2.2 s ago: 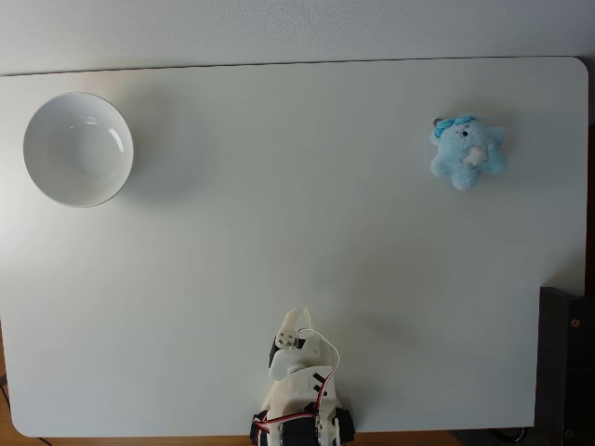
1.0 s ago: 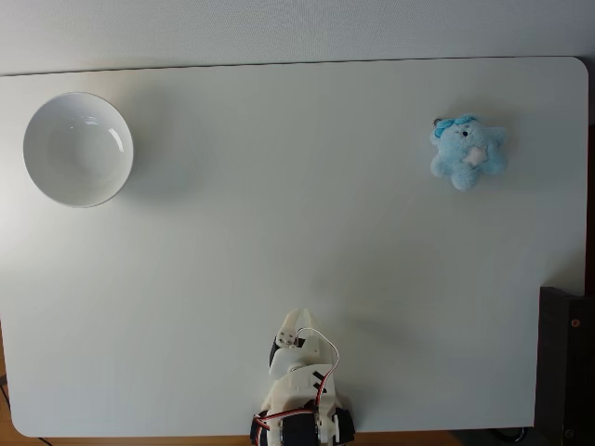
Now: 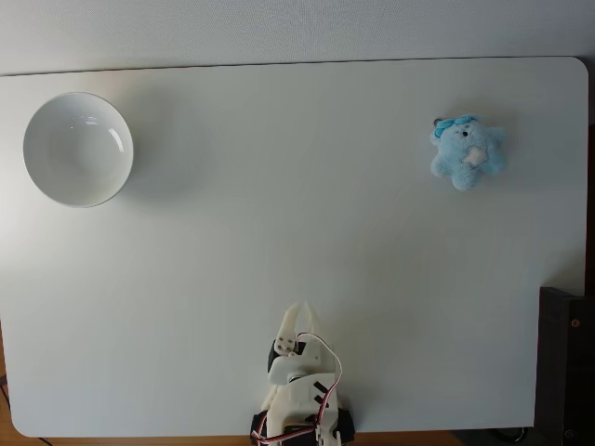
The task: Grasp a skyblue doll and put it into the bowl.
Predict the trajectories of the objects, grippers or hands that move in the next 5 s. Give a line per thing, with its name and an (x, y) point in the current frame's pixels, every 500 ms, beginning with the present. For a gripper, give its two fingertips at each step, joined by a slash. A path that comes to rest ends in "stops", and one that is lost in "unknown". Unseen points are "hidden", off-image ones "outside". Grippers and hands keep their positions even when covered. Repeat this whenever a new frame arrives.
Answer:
sky-blue plush doll: (468, 151) (468, 151) (468, 151) (468, 151) (468, 151) (468, 151) (468, 151) (468, 151) (467, 148) (469, 146) (479, 141)
white robot gripper: (297, 303)/(307, 301) (316, 305)/(361, 316) (334, 308)/(415, 332) (365, 266)/(463, 297) (416, 157)/(503, 188) (435, 115)/(519, 146) (446, 121)/(527, 154) (433, 133)/(509, 170) (421, 132)/(494, 169) (425, 128)/(493, 166) (443, 129)/(491, 163)

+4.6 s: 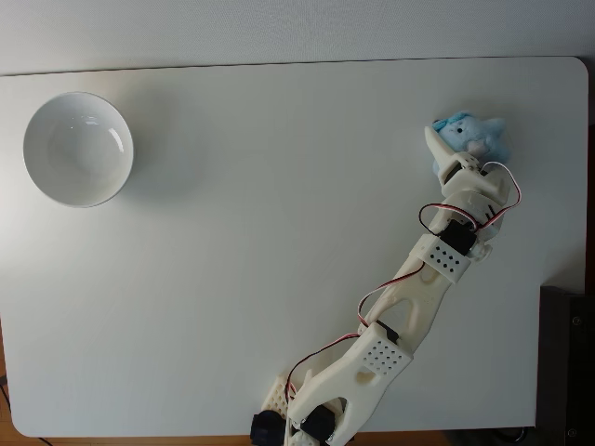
sky-blue plush doll: (470, 146) (482, 140) (505, 131) (528, 122) (524, 113) (502, 104) (413, 93) (279, 81) (146, 69) (99, 88) (71, 110)
white robot gripper: (427, 127)/(494, 165) (447, 129)/(491, 163) (473, 120)/(509, 148) (498, 111)/(527, 133) (490, 102)/(517, 120) (458, 93)/(489, 109) (372, 88)/(405, 97) (249, 85)/(283, 84) (126, 82)/(161, 71) (83, 102)/(116, 88) (59, 123)/(88, 107)

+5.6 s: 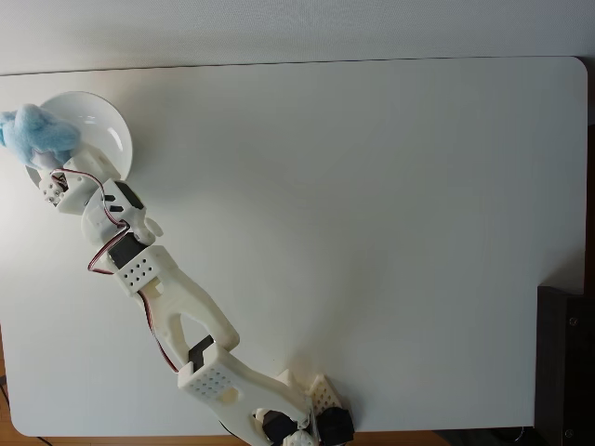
sky-blue plush doll: (37, 137) (49, 137) (66, 144) (95, 146) stops
white robot gripper: (30, 149)/(55, 129) (37, 150)/(65, 122) (37, 166)/(73, 115) (35, 186)/(86, 106) (57, 118)/(74, 104) (72, 87)/(90, 80) (126, 56)/(148, 53) (197, 90)/(222, 88) (257, 219)/(282, 214) (274, 299)/(294, 296) (285, 338)/(300, 337)

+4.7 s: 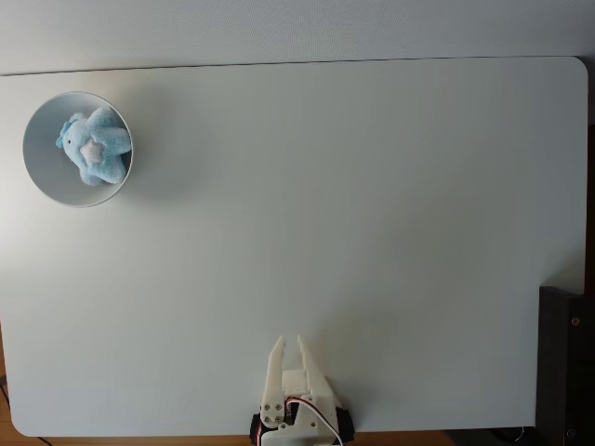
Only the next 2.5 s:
white robot gripper: (282, 336)/(299, 334) (285, 334)/(301, 333) (286, 324)/(301, 322) (286, 310)/(300, 310) stops

